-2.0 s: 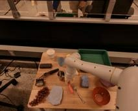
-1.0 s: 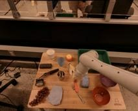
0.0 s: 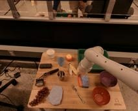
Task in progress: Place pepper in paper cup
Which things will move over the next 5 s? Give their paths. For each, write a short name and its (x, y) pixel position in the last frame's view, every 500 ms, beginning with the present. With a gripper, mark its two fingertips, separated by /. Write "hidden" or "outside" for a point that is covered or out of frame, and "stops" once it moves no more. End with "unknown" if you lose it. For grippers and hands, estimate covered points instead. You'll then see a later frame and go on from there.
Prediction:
red chili pepper: (80, 80) (81, 75) (81, 74) (81, 74) (80, 71) (79, 66) (78, 61) (77, 59) (75, 56) (74, 53) (72, 52)
robot's right gripper: (79, 75)/(78, 75) (80, 69)/(79, 69) (81, 69)/(79, 68) (80, 69)/(79, 68) (81, 67)/(79, 67) (80, 60)/(78, 60) (78, 56)/(76, 56) (75, 56)/(73, 56) (73, 51)/(72, 51) (74, 48)/(73, 48) (71, 46)/(70, 46)

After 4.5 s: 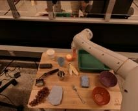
red chili pepper: (74, 53) (72, 52) (70, 51) (69, 50) (63, 49) (53, 49) (48, 48) (47, 48) (47, 48) (48, 49) (48, 49)
robot's right gripper: (74, 48)/(73, 48) (71, 46)/(70, 46) (70, 46)/(68, 45) (70, 46)/(68, 45) (62, 44)/(60, 44) (51, 43)/(50, 43) (47, 44)/(45, 44) (46, 43)/(44, 43) (46, 43)/(45, 43) stops

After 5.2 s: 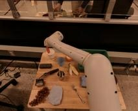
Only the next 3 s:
robot's right gripper: (46, 44)/(45, 44) (47, 45)/(46, 45) (48, 45)/(47, 45) (48, 45)/(47, 45) (49, 45)/(47, 46) (49, 46)/(47, 46) (51, 45)/(44, 46)

